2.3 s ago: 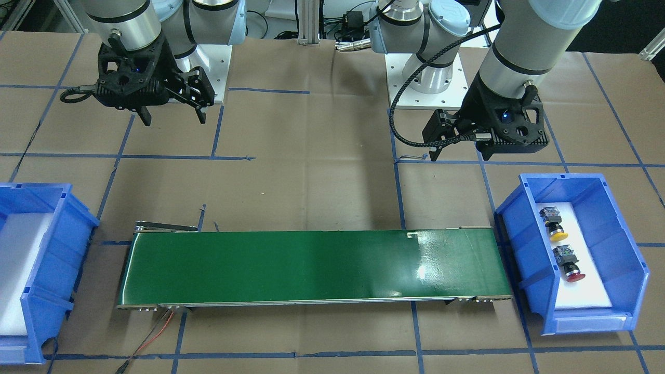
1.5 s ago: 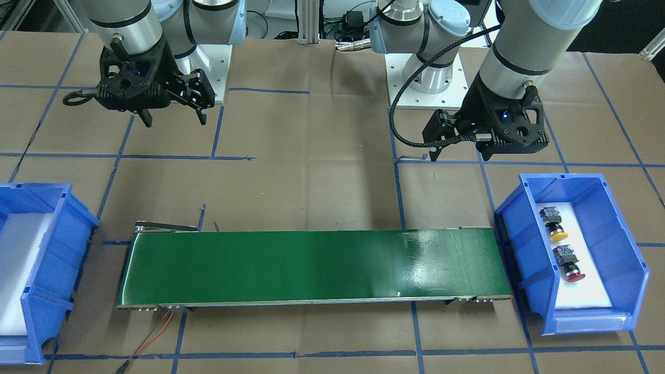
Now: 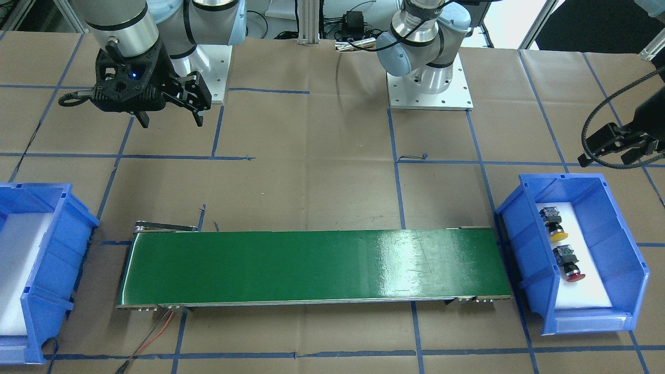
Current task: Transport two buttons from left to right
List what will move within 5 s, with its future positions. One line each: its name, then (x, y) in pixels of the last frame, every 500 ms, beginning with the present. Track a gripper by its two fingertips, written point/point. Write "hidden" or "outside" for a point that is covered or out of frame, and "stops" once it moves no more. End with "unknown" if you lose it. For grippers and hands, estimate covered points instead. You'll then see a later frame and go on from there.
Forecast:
yellow push button: (553, 223) (553, 223) (553, 223) (553, 223) (553, 223) (554, 223) (557, 221) (572, 213) (586, 204) (546, 217) (496, 234)
robot's left gripper: (621, 163)/(581, 165) (615, 197)/(577, 199) (591, 209)/(556, 211) (579, 219)/(545, 221) (572, 224)/(539, 226) (565, 228)/(536, 229) (561, 232)/(549, 233) (586, 214)/(573, 215) (592, 209)/(579, 209) (533, 228)/(519, 229) (464, 243)/(450, 244)

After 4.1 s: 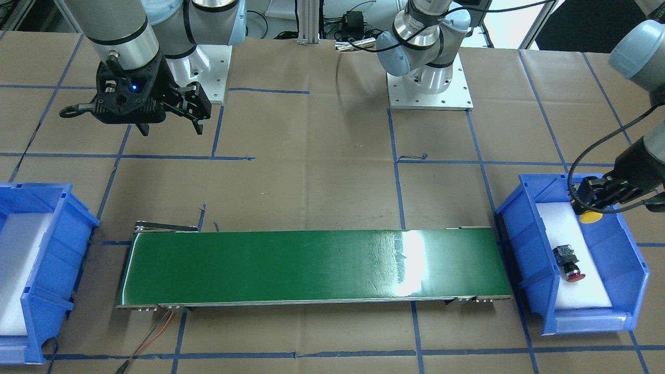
yellow push button: (588, 203) (538, 220) (487, 237) (451, 251) (448, 255) (439, 256) (430, 258) (419, 258) (409, 258) (398, 259) (387, 259)
robot's left gripper: (587, 212)/(574, 212) (519, 230)/(505, 231) (459, 245)/(445, 247) (456, 254)/(443, 256) (459, 261)/(444, 263) (481, 260)/(443, 265) (501, 238)/(458, 243) (536, 235)/(491, 239) (610, 231)/(568, 232) (624, 235)/(584, 235) (614, 250)/(577, 249)

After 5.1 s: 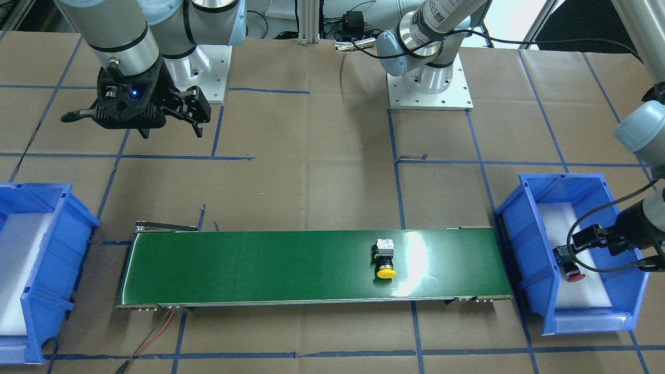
yellow push button: (384, 259) (373, 259) (362, 259) (350, 260) (340, 260) (329, 260) (317, 260) (306, 261) (294, 261) (282, 261) (271, 261)
red push button: (568, 263) (568, 263) (568, 263) (568, 263) (591, 250) (615, 237) (577, 236) (531, 238) (503, 246) (476, 253) (466, 255)
robot's left gripper: (609, 252)/(572, 251) (591, 255)/(556, 254) (583, 260)/(549, 260) (581, 263)/(555, 263) (586, 265)/(569, 265) (617, 241)/(598, 241) (608, 230)/(588, 229) (534, 237)/(513, 235) (496, 241)/(477, 239) (483, 252)/(465, 251) (488, 257)/(462, 255)
robot's right gripper: (198, 134)/(149, 135) (198, 134)/(149, 134) (198, 134)/(149, 135) (198, 134)/(149, 135) (198, 134)/(149, 134) (199, 134)/(149, 135) (199, 134)/(149, 135) (200, 138)/(152, 139) (201, 152)/(152, 153) (204, 176)/(156, 177) (206, 190)/(160, 189)

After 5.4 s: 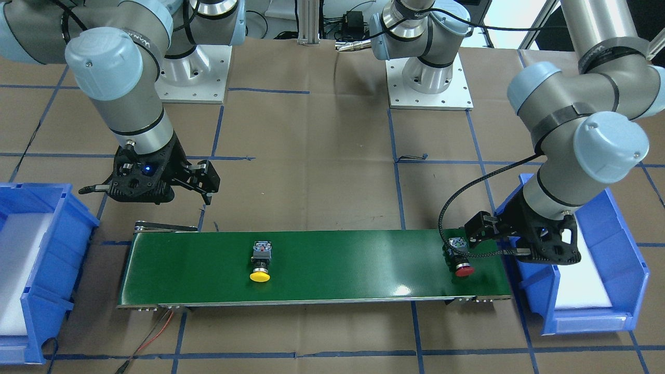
yellow push button: (261, 262) (249, 262) (237, 262) (226, 262) (216, 262) (207, 263) (173, 260) (148, 258) hidden hidden hidden
red push button: (459, 257) (448, 257) (438, 257) (426, 258) (416, 258) (406, 259) (395, 259) (386, 259) (377, 259) (367, 259) (358, 259)
robot's left gripper: (514, 247)/(471, 244) (503, 169)/(457, 168) (485, 144)/(438, 144) (486, 145)/(438, 145) (487, 147)/(439, 148) (482, 148)/(434, 149) stops
robot's right gripper: (206, 200)/(160, 199) (211, 221)/(166, 220) (215, 251)/(171, 250) (221, 260)/(178, 258) (227, 260)/(186, 258) (226, 260)/(190, 259) (198, 260)/(180, 260) (125, 244)/(103, 244) outside outside (10, 223)/outside

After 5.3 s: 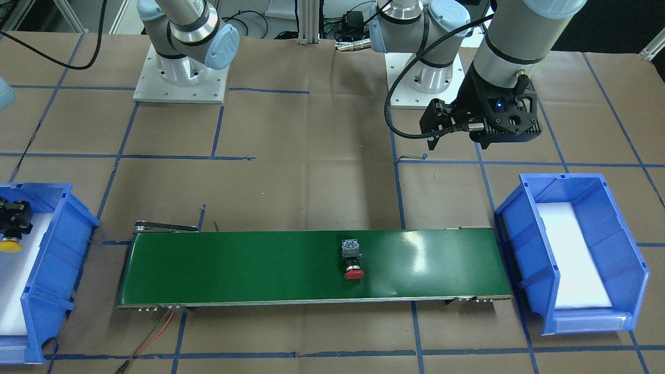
yellow push button: (13, 231) (25, 238) (25, 241) (25, 244) (24, 246) stops
red push button: (352, 259) (342, 260) (332, 260) (322, 260) (312, 260) (301, 261) (291, 261) (281, 261) (271, 261) (261, 261) (252, 261)
robot's right gripper: (22, 230)/(2, 229) (33, 236)/(14, 236) (36, 238)/(18, 237) (35, 243)/(12, 243) (37, 243)/outside (7, 228)/outside (48, 222)/outside (148, 218)/(91, 223) (183, 212)/(128, 219) stops

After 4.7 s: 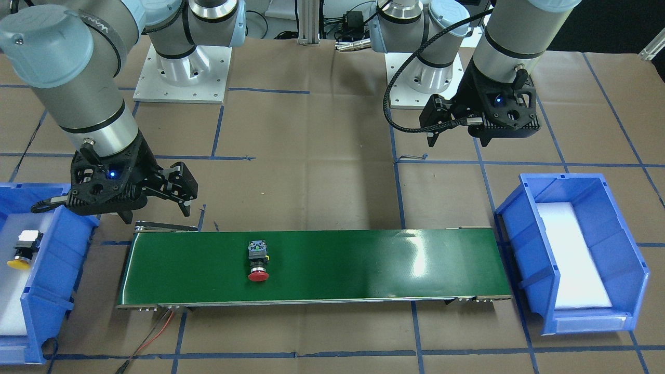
red push button: (258, 261) (248, 261) (238, 261) (227, 262) (216, 262) (205, 262) (194, 263) (187, 263) (184, 263) hidden hidden
robot's right gripper: (185, 213)/(131, 219) (188, 213)/(135, 219) (194, 217)/(145, 223) (199, 232)/(152, 236) (198, 251)/(152, 255) (200, 252)/(155, 255) (203, 255)/(160, 256) (206, 258)/(164, 259) (187, 260)/(166, 260) (122, 259)/(99, 257) outside

